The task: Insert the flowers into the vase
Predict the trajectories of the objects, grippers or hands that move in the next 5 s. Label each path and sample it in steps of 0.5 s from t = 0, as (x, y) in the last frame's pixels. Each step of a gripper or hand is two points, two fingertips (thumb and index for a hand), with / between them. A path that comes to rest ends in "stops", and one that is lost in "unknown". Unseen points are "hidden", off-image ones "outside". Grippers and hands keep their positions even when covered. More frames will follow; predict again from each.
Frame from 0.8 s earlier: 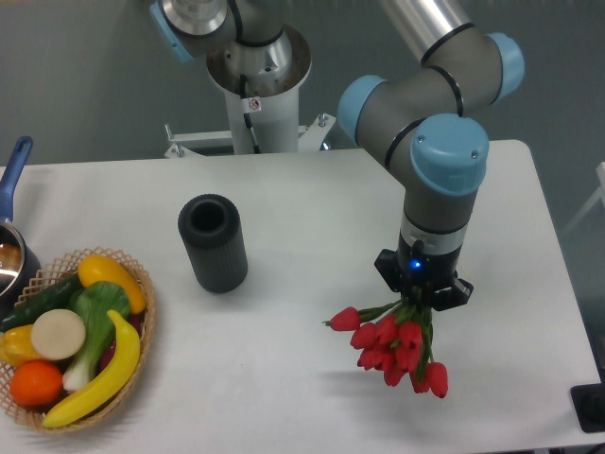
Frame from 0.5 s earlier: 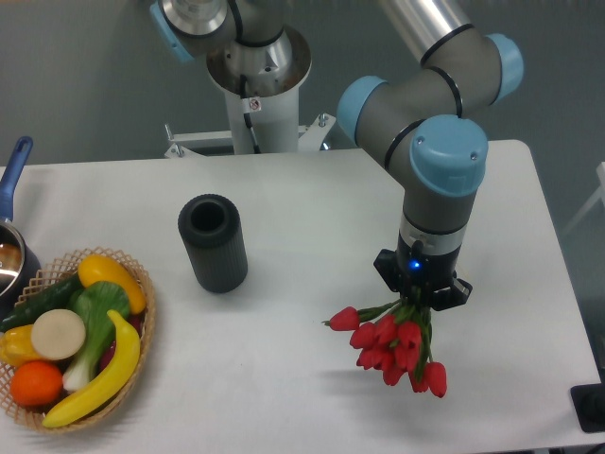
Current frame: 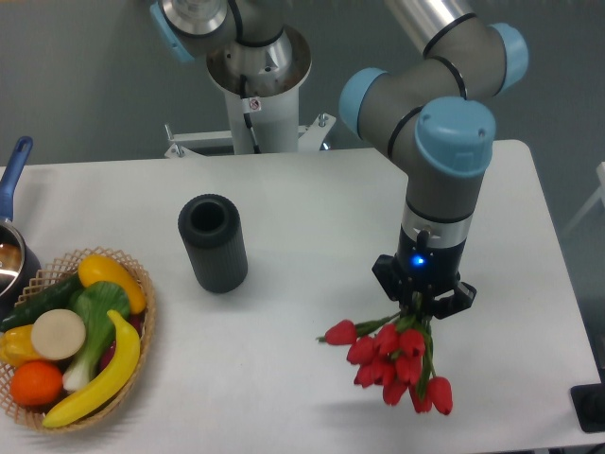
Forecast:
red tulip bouquet: (394, 359) (354, 393) (276, 337) (214, 247) (181, 156) (171, 124) (169, 122) (169, 120) (168, 123) (178, 145) (183, 170)
gripper: (417, 320)/(417, 320) (381, 360)/(381, 360) (294, 343)/(294, 343) (234, 244)/(234, 244) (201, 168)/(201, 168) (195, 143)/(195, 143) (190, 146)/(190, 146) (189, 142)/(189, 142) (188, 145)/(188, 145) (199, 161)/(199, 161) (210, 190)/(200, 181)

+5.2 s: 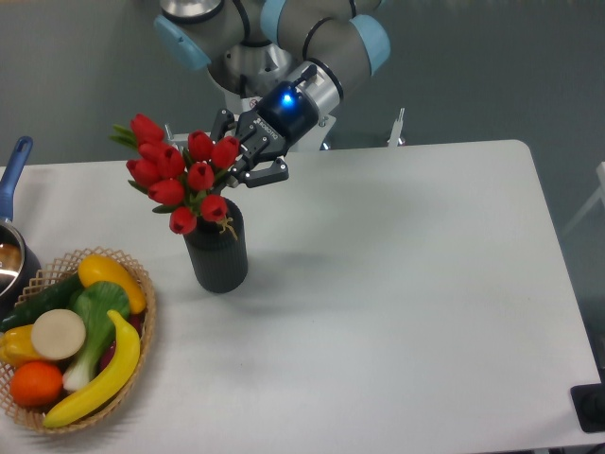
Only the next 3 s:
red tulip bouquet: (184, 179) (189, 200) (191, 209) (191, 209) (191, 209) (189, 247) (208, 324)
dark ribbed cylindrical vase: (214, 243) (214, 243) (214, 243) (214, 243) (214, 243) (214, 274) (233, 339)
human hand: outside outside (130, 451)/(153, 427) (189, 308)/(251, 280) (193, 282)/(251, 253) (191, 307)/(248, 279) (205, 368)/(265, 342)
gripper: (213, 197)/(198, 183) (232, 205)/(190, 164) (232, 196)/(188, 156) (270, 169)/(218, 132) (400, 177)/(338, 149) (443, 290)/(385, 263) (482, 329)/(425, 310)

